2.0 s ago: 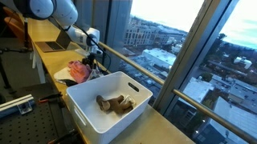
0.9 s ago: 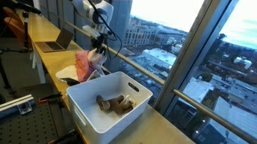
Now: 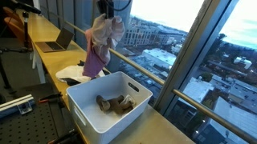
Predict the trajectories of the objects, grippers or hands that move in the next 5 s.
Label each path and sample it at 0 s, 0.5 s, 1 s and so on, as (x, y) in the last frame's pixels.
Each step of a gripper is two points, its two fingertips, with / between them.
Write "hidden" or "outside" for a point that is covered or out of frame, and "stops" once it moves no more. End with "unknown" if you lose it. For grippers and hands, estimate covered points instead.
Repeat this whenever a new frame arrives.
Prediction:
pink cloth: (94, 57) (93, 56) (101, 75) (106, 99) (106, 107) stops
pale peach garment: (107, 35) (115, 27) (124, 47) (121, 95) (119, 112) stops
gripper: (108, 24)/(107, 23) outside (128, 32)/(127, 32) (132, 56)/(126, 53) (121, 50)/(111, 45) (98, 49)/(88, 45) (94, 60)/(85, 56) (96, 68)/(87, 64) (94, 75)/(86, 71) (94, 74)/(90, 72) (98, 73)/(96, 72)

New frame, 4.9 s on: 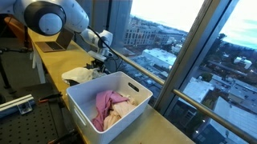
white towel: (83, 75) (87, 72) (94, 57) (115, 40) (129, 37) (126, 51) (112, 80) (105, 102) stops
gripper: (97, 74)/(95, 73) (97, 65)/(96, 65) (101, 44)/(99, 43) (119, 24)/(118, 24) (139, 10)/(137, 10) (135, 31)/(133, 30) (126, 47)/(121, 44) (116, 35)/(105, 30) (92, 44)/(82, 39) (91, 63)/(81, 61) (105, 73)/(95, 72)

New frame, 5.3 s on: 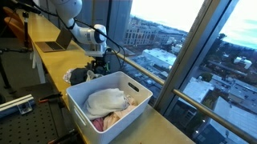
cream towel: (94, 77) (94, 78) (94, 78) (93, 78) (91, 78) (89, 78) (90, 78) (91, 76) (98, 64) (109, 43) (123, 27)
dark navy garment: (88, 74) (88, 74) (88, 74) (87, 74) (86, 74) (84, 74) (84, 74) (85, 73) (88, 68) (100, 52) (106, 41)
gripper: (106, 75)/(96, 74) (102, 75)/(93, 73) (102, 78)/(94, 75) (100, 82)/(93, 77) (94, 78)/(86, 73) (94, 78)/(87, 75) (92, 78)/(89, 77) (92, 74)/(91, 73) (100, 52)/(98, 52) (109, 26)/(107, 25) outside

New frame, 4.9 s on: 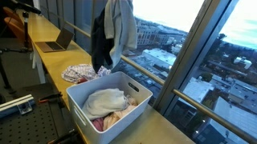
cream towel: (120, 26) (137, 32) (127, 61) (115, 93) (112, 99) stops
dark navy garment: (104, 40) (116, 47) (110, 66) (102, 85) (100, 89) stops
purple checkered garment: (84, 73) (84, 73) (84, 73) (84, 73) (84, 73) (84, 73) (84, 73) (84, 74) (85, 74) (87, 73) (95, 65)
gripper: outside outside (133, 20)/(128, 18) (119, 26)/(108, 22) (93, 41)/(82, 36) (91, 62)/(81, 58) (95, 69)/(85, 66) (95, 76)/(86, 73) (93, 76)/(88, 74) (93, 72)/(92, 72) (99, 56)/(98, 56)

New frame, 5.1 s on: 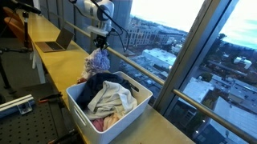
purple checkered garment: (96, 64) (109, 47) (122, 30) (132, 13) (107, 4) (102, 10) (101, 23) (105, 39) (108, 52) (113, 70) (117, 88)
gripper: (101, 53)/(99, 53) (112, 33)/(111, 32) (128, 7)/(126, 7) outside outside outside outside (114, 15)/(113, 14) (116, 30)/(114, 30) (124, 50)/(122, 49) (137, 60)/(131, 57)

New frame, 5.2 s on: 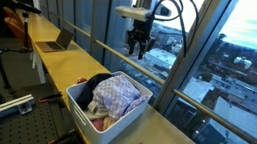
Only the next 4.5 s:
red plush radish: (83, 82) (83, 82) (83, 82) (83, 82) (83, 82) (83, 82) (83, 82) (83, 83) (87, 75) (101, 61)
gripper: (140, 59)/(131, 55) (127, 52)/(114, 46) (101, 57)/(91, 51) (98, 68)/(88, 63) (95, 77)/(86, 73) (94, 80)/(84, 76) (90, 83)/(80, 79) (88, 88)/(80, 85) (88, 80)/(86, 79) (103, 62)/(102, 61)

